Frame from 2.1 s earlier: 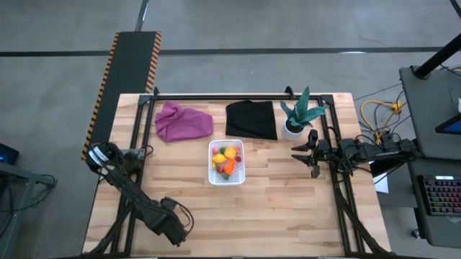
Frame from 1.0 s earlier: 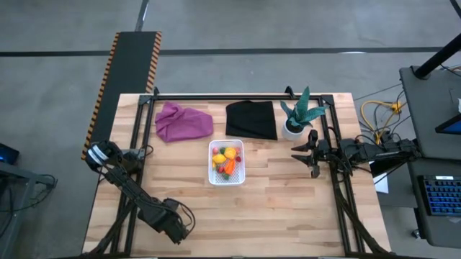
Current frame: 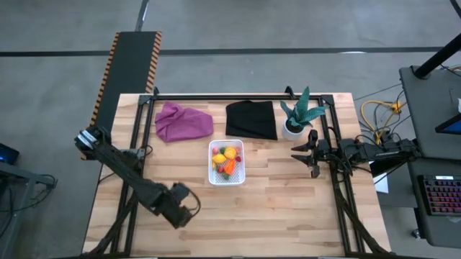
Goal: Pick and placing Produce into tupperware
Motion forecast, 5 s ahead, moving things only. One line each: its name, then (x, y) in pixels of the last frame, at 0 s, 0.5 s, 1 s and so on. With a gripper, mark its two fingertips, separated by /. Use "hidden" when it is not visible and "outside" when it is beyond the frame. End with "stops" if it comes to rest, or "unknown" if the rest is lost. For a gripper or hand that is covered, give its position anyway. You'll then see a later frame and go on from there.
robot's left gripper: (177, 206)/(183, 213) (205, 167)/(210, 175) (225, 149)/(229, 157) (228, 143)/(233, 153) (257, 147)/(256, 161) (222, 150)/(222, 151) (181, 137)/(181, 137) (173, 137)/(173, 137) (181, 150)/(181, 150) stops

